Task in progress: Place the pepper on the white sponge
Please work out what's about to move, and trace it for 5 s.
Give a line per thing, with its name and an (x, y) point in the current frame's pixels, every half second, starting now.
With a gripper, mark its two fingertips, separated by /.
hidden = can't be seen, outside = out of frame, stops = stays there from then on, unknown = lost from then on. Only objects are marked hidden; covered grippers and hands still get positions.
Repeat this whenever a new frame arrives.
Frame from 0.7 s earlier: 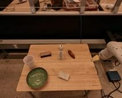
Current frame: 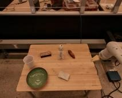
dark red pepper: (71, 54) (71, 54) (71, 54) (71, 54) (71, 54) (71, 54) (71, 54) (71, 54) (71, 54) (72, 54) (75, 59)
robot's right gripper: (102, 59)/(92, 61) (102, 59)/(92, 61) (102, 59)/(92, 61) (101, 57)/(91, 60) (90, 48)/(81, 53) (83, 46)/(75, 50) (80, 46)/(72, 50) (76, 50)/(68, 54) (74, 52)/(67, 56) (72, 53)/(70, 54) (75, 59)/(73, 60)

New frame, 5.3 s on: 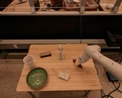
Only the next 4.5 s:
dark red pepper: (77, 64) (78, 68) (75, 69) (71, 70) (64, 73) (62, 74) (64, 74) (64, 74) stops
robot's right gripper: (78, 64)/(76, 65) (77, 70)/(75, 71) (79, 67)/(77, 69) (67, 70)/(65, 73) (61, 72)/(60, 75) (63, 73)/(62, 75) (65, 73)/(64, 76) (66, 71)/(62, 79) (66, 69)/(61, 80) (67, 68)/(62, 78)

